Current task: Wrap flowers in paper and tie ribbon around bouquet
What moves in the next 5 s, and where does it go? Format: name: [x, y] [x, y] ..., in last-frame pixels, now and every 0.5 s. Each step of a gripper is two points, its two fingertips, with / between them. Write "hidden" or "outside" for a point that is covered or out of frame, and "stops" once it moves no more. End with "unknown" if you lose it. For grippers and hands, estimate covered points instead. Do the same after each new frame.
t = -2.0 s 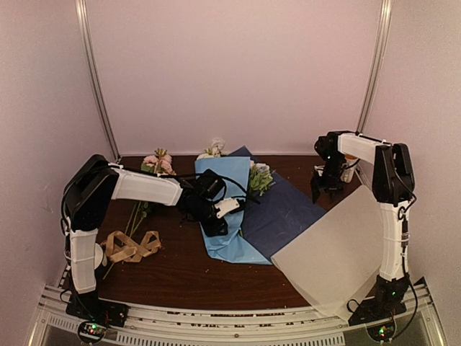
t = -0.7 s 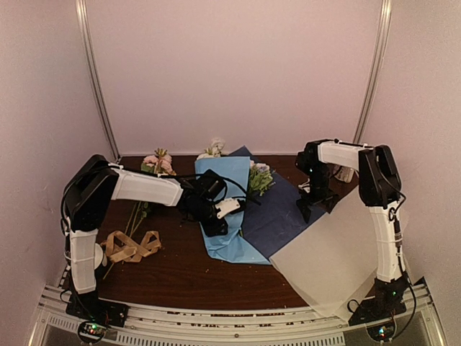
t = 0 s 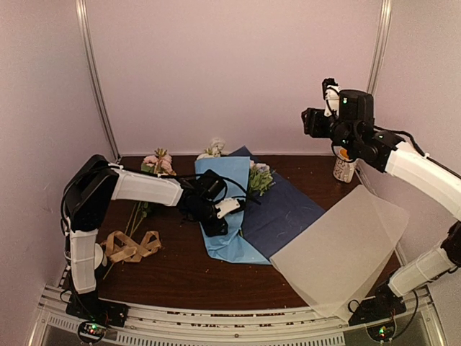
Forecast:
blue wrapping paper: [252, 209] [252, 209] [252, 209] [252, 209] [252, 209] [251, 208] [245, 204] [239, 199] [249, 203] [243, 203] [233, 200]
robot's right gripper: [301, 115]/[321, 116] [262, 233]/[274, 239] [249, 262]/[257, 270] [258, 263]/[265, 273] [260, 257]/[265, 266] [262, 259]/[263, 259] [257, 240]/[257, 240] [236, 228]/[242, 228] [261, 219]/[286, 223] [283, 196]/[287, 196] [237, 188]/[238, 188]

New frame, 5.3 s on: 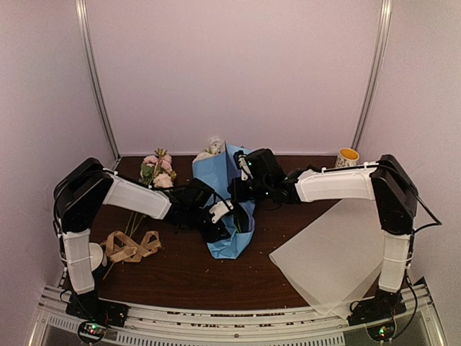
robot's left gripper: [225, 228]/[229, 237] [223, 234]/[227, 244] [207, 196]/[212, 201] [205, 207]/[212, 209] [207, 207]/[213, 209] [201, 199]/[209, 200] [179, 179]/[190, 178] [181, 207]/[190, 205] [190, 198]/[190, 198] [194, 197]/[194, 197] [195, 187]/[195, 187]
robot's right gripper: [228, 190]/[229, 190] [220, 196]/[220, 196] [225, 210]/[225, 210] [223, 207]/[224, 207] [207, 194]/[207, 194] [205, 223]/[206, 223] [207, 226]/[208, 226] [207, 226]/[209, 226] [207, 225]/[214, 223] [189, 232]/[194, 227] [207, 246]/[209, 243]

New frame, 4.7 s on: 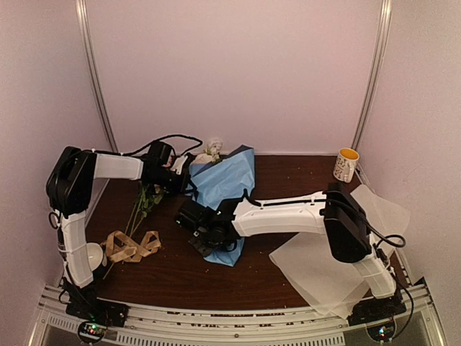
blue wrapping paper: [223, 202] [222, 202] [222, 201] [221, 201] [222, 200] [223, 198] [222, 198] [221, 197] [220, 197] [219, 198] [230, 208]
robot's left gripper: [195, 190]/[195, 190] [195, 192]/[195, 192] [194, 193]/[194, 193] [190, 191]/[197, 192] [182, 188]/[192, 186] [193, 187]/[193, 187] [195, 190]/[195, 190] [189, 189]/[197, 188] [185, 210]/[197, 208] [196, 214]/[196, 214] [210, 229]/[210, 229]
robot's right gripper: [203, 241]/[207, 237] [206, 254]/[209, 250] [212, 213]/[216, 211] [210, 245]/[213, 243] [210, 246]/[213, 245] [211, 246]/[215, 244] [206, 242]/[210, 240] [197, 251]/[200, 249] [197, 251]/[200, 250] [204, 251]/[208, 249] [252, 220]/[268, 221]

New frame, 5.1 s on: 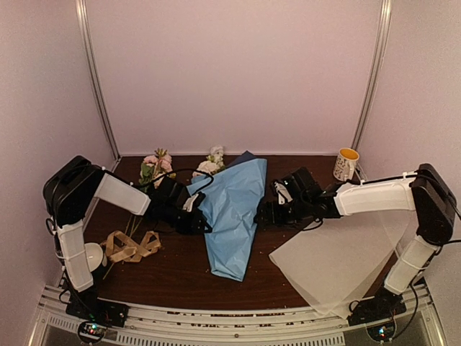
robot's left gripper: [211, 230]/[211, 230] [210, 231]/[210, 231] [210, 231]/[210, 231] [211, 231]/[211, 231] [217, 234]/[217, 234] stops
robot's right gripper: [253, 221]/[270, 223] [248, 199]/[259, 202] [260, 194]/[261, 195] [261, 195]/[272, 197] [232, 252]/[238, 249] [229, 267]/[234, 264] [228, 271]/[232, 268] [227, 286]/[231, 282] [249, 241]/[269, 243] [243, 239]/[249, 241] [246, 240]/[246, 241]

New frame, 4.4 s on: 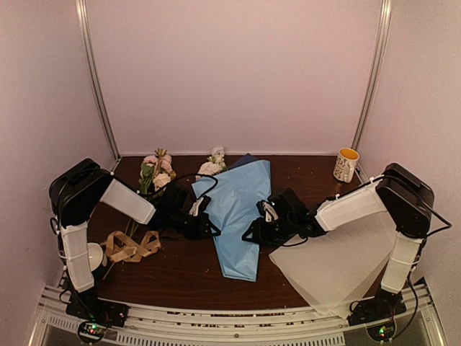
tan ribbon: [132, 247] [132, 247] [132, 247] [131, 247] [130, 246] [149, 251] [169, 256] [188, 261] [193, 262] stops
pink rose stems: [151, 189] [151, 189] [151, 189] [151, 189] [151, 189] [154, 190] [157, 192] [160, 193] stops
robot's left gripper: [219, 234]/[219, 234] [217, 233]/[220, 233] [187, 216]/[199, 216] [153, 247]/[165, 249] [157, 242]/[157, 242] [169, 202]/[169, 202] [153, 142]/[153, 142] [208, 225]/[209, 228] [210, 231]/[215, 246] [195, 252]/[200, 264] [177, 248]/[184, 255]

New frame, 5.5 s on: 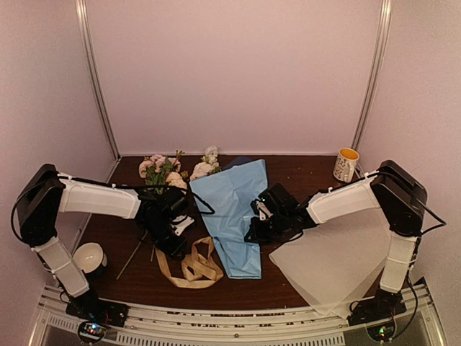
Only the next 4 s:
tan ribbon: [191, 265] [189, 263] [189, 261] [159, 239] [121, 211] [134, 223] [180, 254] [196, 264] [192, 263]
robot's left gripper: [176, 253]/[184, 258] [171, 247]/[183, 255] [179, 240]/[181, 241] [171, 215]/[171, 215] [44, 52]/[44, 52] [157, 99]/[157, 99] [260, 241]/[258, 251] [234, 236]/[238, 258] [220, 236]/[230, 247]

